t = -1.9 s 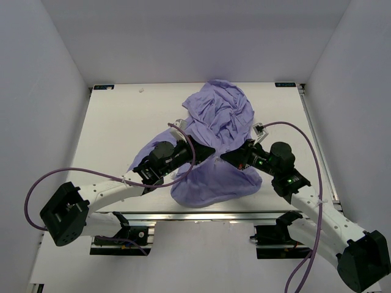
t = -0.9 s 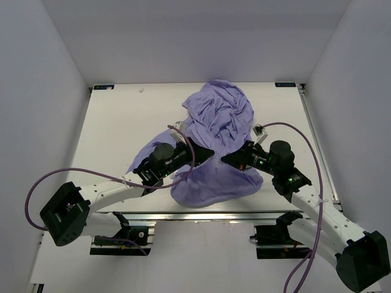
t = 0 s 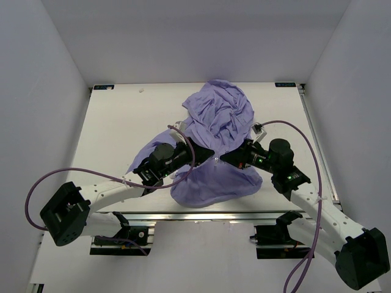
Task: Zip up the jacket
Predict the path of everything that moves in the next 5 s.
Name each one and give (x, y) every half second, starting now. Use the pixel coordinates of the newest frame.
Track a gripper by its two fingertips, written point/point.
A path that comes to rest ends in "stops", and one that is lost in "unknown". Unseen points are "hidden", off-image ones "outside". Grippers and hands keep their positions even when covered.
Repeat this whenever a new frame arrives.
robot's left gripper: (214, 151)/(214, 151) (214, 152)/(214, 152) (215, 155)/(215, 155) (216, 158)/(216, 158) (215, 163)/(215, 163) (211, 165)/(211, 165) (211, 165)/(211, 165) (212, 165)/(212, 165) (212, 165)/(212, 165) (210, 168)/(210, 168) (211, 172)/(211, 172)
robot's right gripper: (221, 156)/(221, 156) (222, 154)/(222, 154) (222, 153)/(222, 153) (222, 151)/(222, 151) (223, 154)/(225, 154) (220, 172)/(226, 170) (209, 191)/(218, 188) (207, 178)/(216, 176) (212, 176)/(212, 176) (215, 178)/(215, 178) (218, 182)/(218, 182)

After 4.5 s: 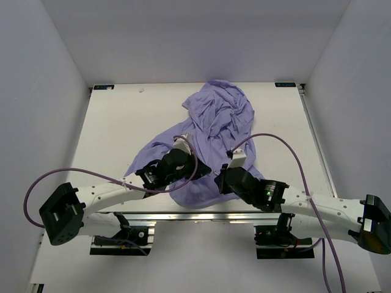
robot's left gripper: (210, 168)/(210, 168) (211, 172)/(211, 172) (210, 171)/(210, 171) (211, 172)/(211, 172) (211, 172)/(211, 172) (211, 171)/(211, 171) (212, 171)/(212, 171) (211, 171)/(211, 171) (210, 172)/(210, 172) (211, 175)/(211, 175) (212, 176)/(212, 176)
robot's right gripper: (215, 179)/(215, 179) (218, 184)/(218, 184) (211, 186)/(211, 186) (210, 188)/(212, 188) (211, 191)/(213, 191) (206, 190)/(213, 189) (207, 186)/(210, 186) (210, 183)/(210, 183) (214, 186)/(214, 186) (218, 188)/(218, 188) (214, 191)/(214, 191)

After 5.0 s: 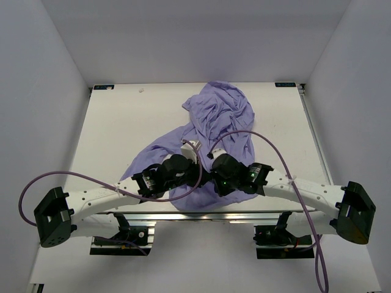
robot's left gripper: (212, 176)/(212, 176) (211, 175)/(211, 175) (211, 175)/(211, 175) (212, 177)/(212, 177) (201, 170)/(217, 177) (200, 158)/(216, 173) (209, 156)/(218, 168) (219, 161)/(219, 161) (215, 160)/(215, 160) (212, 170)/(212, 170) (208, 197)/(208, 197)
robot's right gripper: (215, 190)/(215, 190) (212, 197)/(213, 196) (221, 191)/(221, 191) (224, 175)/(224, 175) (220, 173)/(220, 173) (223, 164)/(223, 164) (222, 162)/(222, 162) (222, 161)/(222, 161) (225, 154)/(225, 154) (228, 143)/(228, 143) (231, 93)/(231, 93)

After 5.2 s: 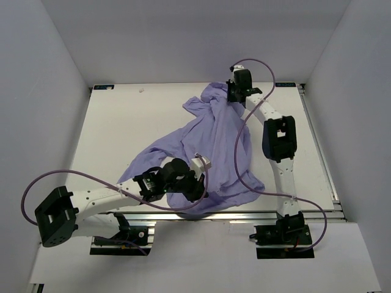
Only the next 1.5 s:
robot's left gripper: (209, 197)/(209, 197) (196, 201)/(211, 211) (149, 158)/(168, 151) (128, 149)/(145, 137)
robot's right gripper: (230, 96)/(230, 96) (232, 77)/(249, 77) (256, 123)/(274, 127) (269, 138)/(289, 144)

